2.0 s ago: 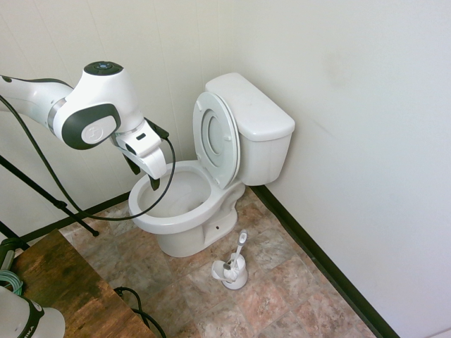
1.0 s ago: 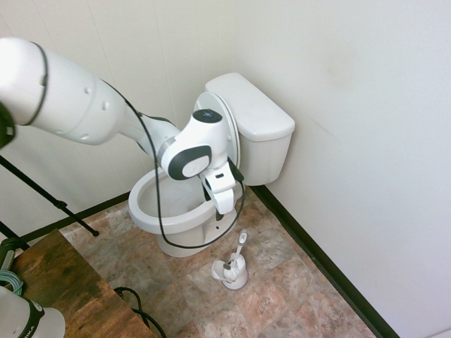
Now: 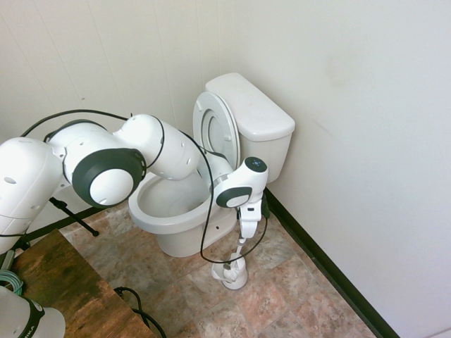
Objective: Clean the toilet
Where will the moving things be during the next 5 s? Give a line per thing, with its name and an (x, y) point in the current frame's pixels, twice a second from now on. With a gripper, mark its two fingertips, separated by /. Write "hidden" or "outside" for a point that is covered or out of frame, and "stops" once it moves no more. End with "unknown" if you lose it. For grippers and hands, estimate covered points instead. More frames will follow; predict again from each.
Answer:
white toilet brush: (235, 256) (235, 256) (235, 256) (235, 256) (235, 257) (235, 257) (230, 261) (225, 262) (217, 259) (206, 238) (172, 194)
robot gripper: (239, 221)/(242, 241) (242, 227)/(244, 247) (244, 230)/(245, 248) (244, 235)/(247, 251) (243, 242)/(245, 246) (243, 243)/(245, 247) (231, 253)/(233, 258) (221, 257)/(222, 261) (210, 253)/(211, 257) (197, 231)/(199, 235) (161, 183)/(164, 186)

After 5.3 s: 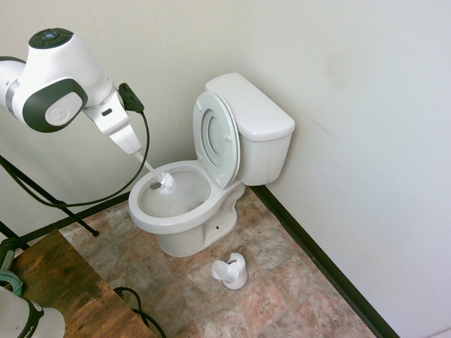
white toilet brush: (149, 165) (159, 164) (170, 165) (181, 173) (189, 174) (189, 172) (183, 172) (171, 175) (167, 184) (178, 192) (187, 182)
robot gripper: (137, 151)/(140, 154) (148, 150)/(151, 153) (161, 151)/(164, 154) (173, 155)/(176, 157) (180, 155)/(183, 158) (180, 152)/(183, 154) (172, 149)/(176, 152) (159, 152)/(163, 154) (158, 164)/(162, 166) (171, 173)/(175, 175) (180, 161)/(183, 163)

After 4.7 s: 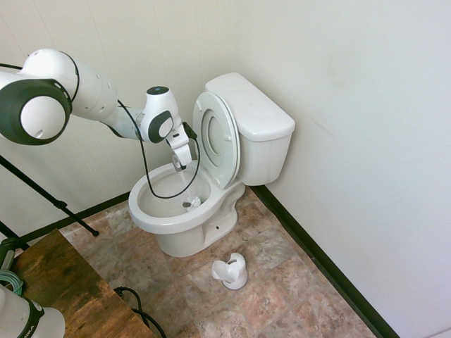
white toilet brush: (187, 188) (187, 177) (185, 167) (182, 154) (190, 146) (209, 192) (210, 240) (216, 244) (221, 248) (224, 251) (227, 253)
robot gripper: (180, 167)/(184, 169) (179, 156)/(183, 158) (177, 146)/(181, 148) (173, 134)/(177, 136) (178, 123)/(182, 125) (197, 167)/(199, 171) (201, 220)/(203, 225) (208, 227)/(210, 231) (216, 231)/(218, 235) (224, 234)/(225, 238) (231, 236)/(233, 240)

